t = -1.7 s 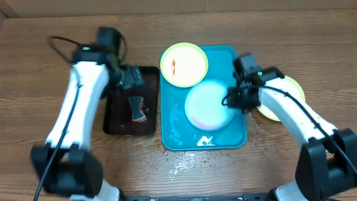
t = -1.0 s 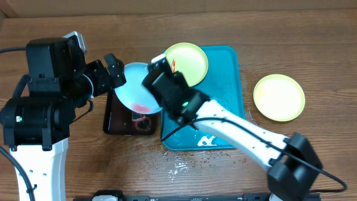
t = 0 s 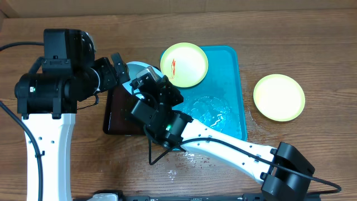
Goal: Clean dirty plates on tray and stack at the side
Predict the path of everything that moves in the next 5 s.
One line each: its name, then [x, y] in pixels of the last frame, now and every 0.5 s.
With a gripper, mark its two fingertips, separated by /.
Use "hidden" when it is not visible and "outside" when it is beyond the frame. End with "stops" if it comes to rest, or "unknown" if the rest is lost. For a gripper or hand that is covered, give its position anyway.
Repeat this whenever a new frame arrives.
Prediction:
light blue plate: [143, 83] [146, 79] [148, 74] [182, 69] [236, 64] [273, 75] [279, 97] stops
yellow plate: [184, 65] [184, 65] [184, 65] [184, 65] [184, 65] [184, 65] [184, 65] [184, 65] [184, 65] [188, 72] [204, 98]
robot's right gripper: [168, 79]/[168, 79] [169, 78]/[169, 78] [175, 73]/[175, 72] [177, 74]/[177, 74] [232, 65]/[232, 65] [302, 102]/[302, 102] [288, 95]/[298, 104] [216, 56]/[230, 55] [204, 65]/[218, 64] [212, 71]/[212, 71] [231, 96]/[231, 96]

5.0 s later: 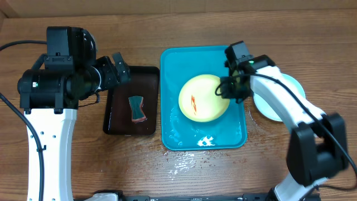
yellow plate: [204, 98] [201, 107] [199, 112] stops
green and orange sponge: [137, 109] [137, 109] [137, 109] [136, 110] [137, 104] [141, 90] [152, 93] [165, 99] [179, 106] [192, 108] [187, 118]
robot's left gripper: [98, 82]/[127, 68] [102, 83]/[131, 70] [120, 101]/[139, 96] [136, 112]/[136, 111] [133, 97]/[133, 97] [135, 85]/[136, 85] [184, 79]/[185, 79] [197, 109]/[197, 109] [178, 108]/[178, 108] [200, 108]/[200, 108] [180, 118]/[180, 118]
robot's right gripper: [231, 96]/[231, 96] [222, 112]/[226, 113] [231, 100]/[238, 100] [233, 102]/[240, 102] [238, 101]/[247, 102] [222, 112]/[228, 111] [225, 113]/[225, 113] stops

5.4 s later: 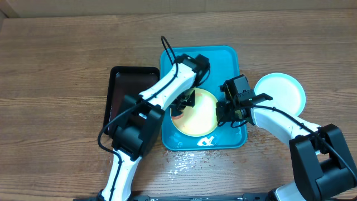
yellow plate: [195, 112] [197, 113] [197, 113] [195, 113] [197, 115] [199, 116] [199, 116] [199, 116] [200, 116] [198, 114] [159, 103]
green and orange sponge: [178, 108] [201, 109] [189, 122] [177, 103] [193, 113] [195, 118] [172, 105] [150, 96] [135, 111] [134, 116] [134, 116]
robot's left gripper: [174, 108]/[174, 108] [206, 111]/[206, 111] [188, 124]/[188, 124] [173, 105]/[173, 105] [198, 111]/[198, 111] [202, 123]/[202, 123] [175, 107]/[175, 107] [128, 82]/[129, 82] [129, 114]/[139, 110] [100, 95]/[127, 82] [77, 86]/[106, 68]
robot's right gripper: [221, 114]/[221, 114] [223, 113]/[223, 113] [223, 114]/[223, 114] [221, 114]/[221, 114] [224, 114]/[224, 114] [224, 114]/[224, 114] [224, 114]/[224, 114] [224, 114]/[224, 114] [224, 114]/[224, 114] [226, 100]/[226, 99] [169, 78]/[169, 78]

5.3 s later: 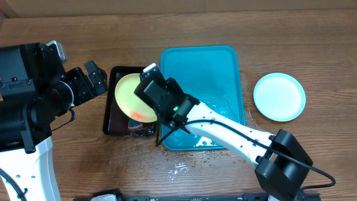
yellow plate: [139, 98] [136, 94] [133, 91] [130, 88] [145, 76] [204, 57] [270, 67] [277, 91] stops
robot's right gripper: [164, 86]/[164, 86] [161, 80]/[161, 80] [156, 84]/[156, 84] [157, 83]/[157, 83] [167, 78]/[167, 78] [246, 56]/[246, 56] [306, 88]/[306, 88] [290, 93]/[302, 104] [222, 100]/[248, 94] [230, 86]/[260, 76] [257, 101]/[291, 92]

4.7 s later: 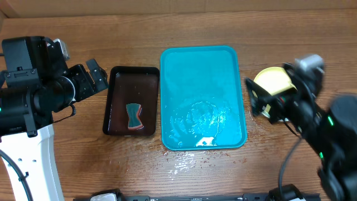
robot's left gripper: [75, 90]/[105, 74] [75, 90]/[105, 74] [75, 90]/[105, 74] [75, 90]/[105, 74] [75, 92]/[106, 76] [97, 79]/[131, 79] [99, 116]/[130, 116] [107, 119]/[134, 118] stops
robot's right gripper: [249, 80]/[285, 67] [248, 115]/[278, 104] [243, 121]/[269, 110] stops

